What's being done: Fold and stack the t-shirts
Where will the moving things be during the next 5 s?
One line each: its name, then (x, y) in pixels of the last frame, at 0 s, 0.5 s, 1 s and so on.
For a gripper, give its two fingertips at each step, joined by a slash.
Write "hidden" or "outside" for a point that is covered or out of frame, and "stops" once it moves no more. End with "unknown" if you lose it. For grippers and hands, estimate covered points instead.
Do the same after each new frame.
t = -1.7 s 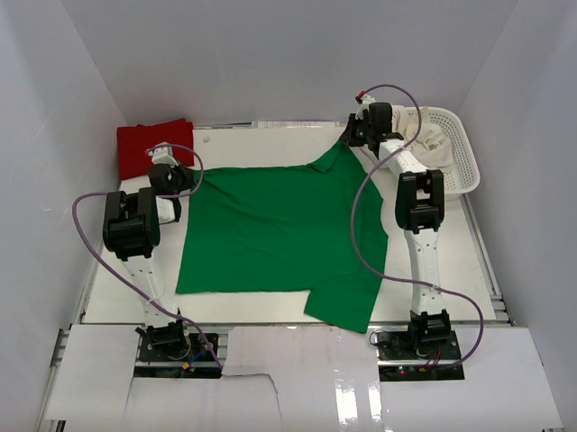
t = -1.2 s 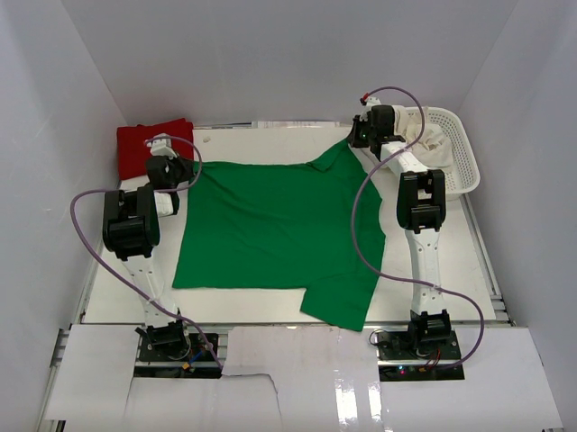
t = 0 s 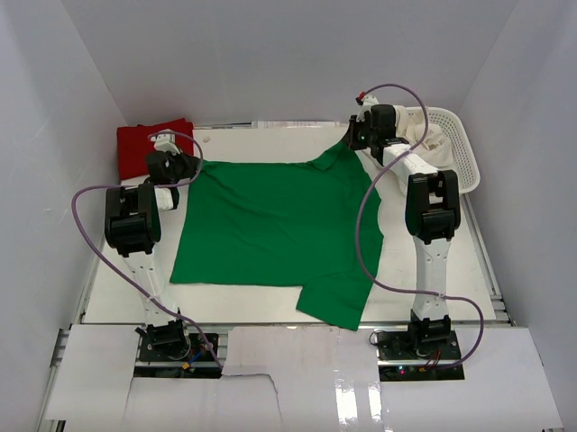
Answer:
green t-shirt: (285, 228) (285, 227) (285, 227) (285, 227) (285, 229) (285, 230) (285, 233) (285, 235) stops
robot's left gripper: (196, 158)/(196, 158) (197, 161)/(197, 161) (196, 158)/(196, 158) (194, 157)/(194, 157) (194, 163)/(194, 163) (192, 162)/(192, 162) (190, 163)/(190, 163) (191, 167)/(191, 167) (190, 171)/(190, 171) (190, 174)/(190, 174) (190, 184)/(190, 184)
robot's right gripper: (344, 140)/(344, 140) (347, 133)/(347, 133) (350, 138)/(350, 138) (355, 138)/(355, 138) (360, 150)/(360, 150) (363, 153)/(363, 153) (367, 157)/(367, 157) (367, 170)/(367, 170) (365, 176)/(365, 176) (364, 185)/(364, 185) (366, 200)/(366, 200)

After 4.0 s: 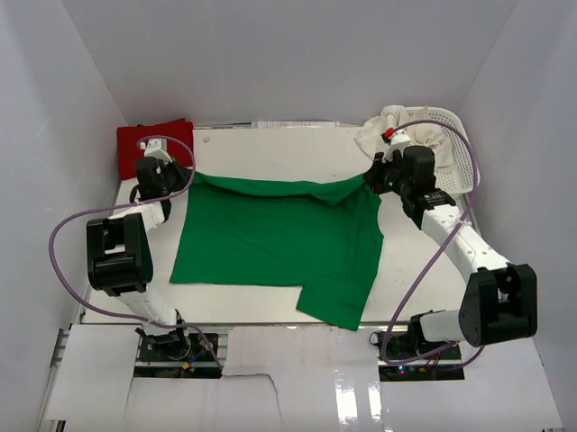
robot's left gripper: (190, 171)/(190, 171) (190, 175)/(190, 175) (190, 185)/(190, 185) (190, 197)/(190, 197) (187, 205)/(187, 205) (182, 204)/(189, 201) (168, 185)/(177, 181) (187, 175)/(197, 170) (193, 174)/(202, 170) (195, 175)/(203, 170) (196, 181)/(204, 177)
robot's right gripper: (365, 175)/(365, 175) (364, 186)/(364, 186) (366, 200)/(366, 200) (366, 215)/(366, 215) (370, 228)/(370, 228) (365, 230)/(377, 228) (364, 207)/(381, 207) (368, 189)/(384, 193) (363, 183)/(376, 186) (368, 186)/(368, 187) (368, 187)/(368, 187)

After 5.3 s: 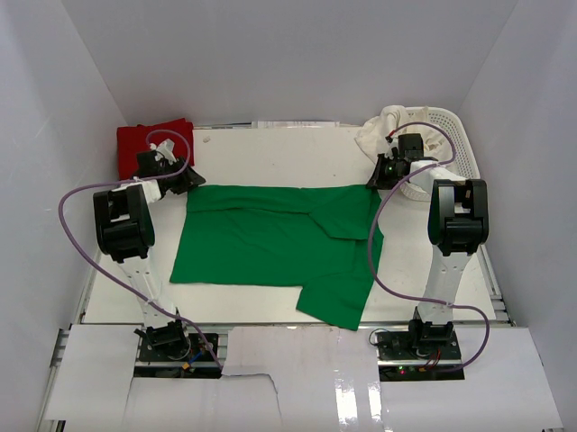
green t-shirt: (285, 241) (285, 241) (285, 241) (285, 241) (285, 240) (286, 237) (288, 231) (287, 228) stops
robot's left gripper: (196, 184)/(204, 180) (197, 182)/(204, 179) (188, 176)/(196, 172) (188, 190)/(197, 185) (194, 190)/(199, 187) (198, 186)/(198, 186) (192, 191)/(192, 191) (187, 192)/(187, 192) (178, 180)/(181, 177) (168, 171)/(176, 164) (242, 171)/(249, 168)
robot's right gripper: (368, 187)/(368, 187) (368, 187)/(368, 187) (368, 187)/(368, 187) (368, 187)/(368, 187) (368, 187)/(368, 187) (368, 184)/(368, 184) (365, 167)/(365, 167) (355, 166)/(359, 167) (354, 153)/(364, 154) (355, 146)/(367, 147) (331, 204)/(342, 203)

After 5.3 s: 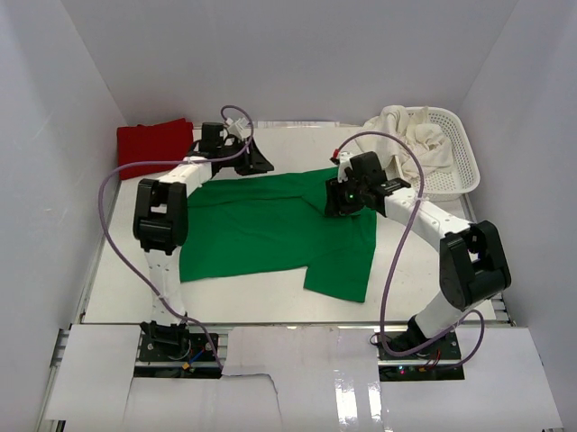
robot's left gripper: (267, 171)/(274, 168) (297, 169)/(304, 167) (303, 176)/(309, 172) (306, 183)/(311, 179) (304, 192)/(310, 188) stops
robot's right gripper: (326, 212)/(337, 208) (333, 211)/(343, 204) (326, 217)/(334, 210) (319, 217)/(325, 211) (319, 213)/(322, 209) (322, 210)/(322, 210) (316, 198)/(316, 198) (313, 212)/(321, 209) (323, 210)/(335, 205) (347, 214)/(358, 213) (346, 214)/(355, 214)

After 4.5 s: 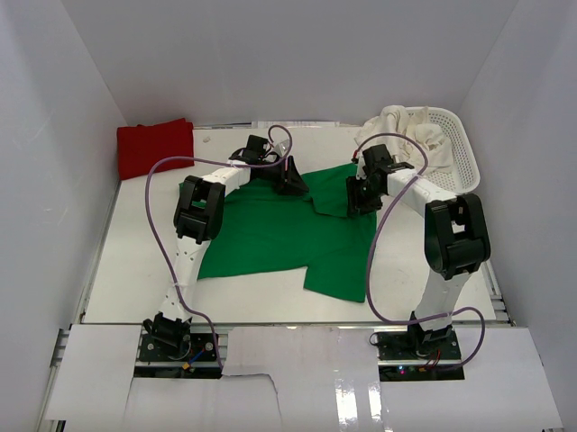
robot's right gripper: (348, 214)/(359, 214) (345, 214)/(354, 214) (351, 215)/(351, 215) (356, 219)/(356, 219) (354, 220)/(367, 221) (337, 204)/(350, 202) (316, 203)/(319, 202) (309, 201)/(312, 199) (310, 204)/(312, 203) (314, 213)/(315, 212) (318, 221)/(325, 217)

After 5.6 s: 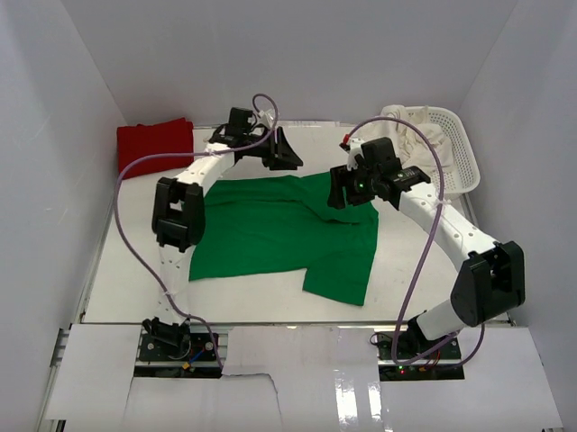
robot's left gripper: (296, 168)/(301, 163) (213, 206)/(220, 201) (217, 246)/(225, 240) (220, 263)/(227, 253) (213, 263)/(220, 249) (204, 258)/(212, 241) (190, 273)/(198, 244) (191, 295)/(190, 270) (183, 296)/(181, 274) (181, 284)/(179, 267) (183, 273)/(182, 264)
robot's right gripper: (329, 204)/(346, 199) (352, 250)/(370, 251) (354, 291)/(371, 293) (351, 300)/(367, 306) (351, 302)/(359, 306) (358, 302)/(358, 302) (357, 296)/(357, 296) stops

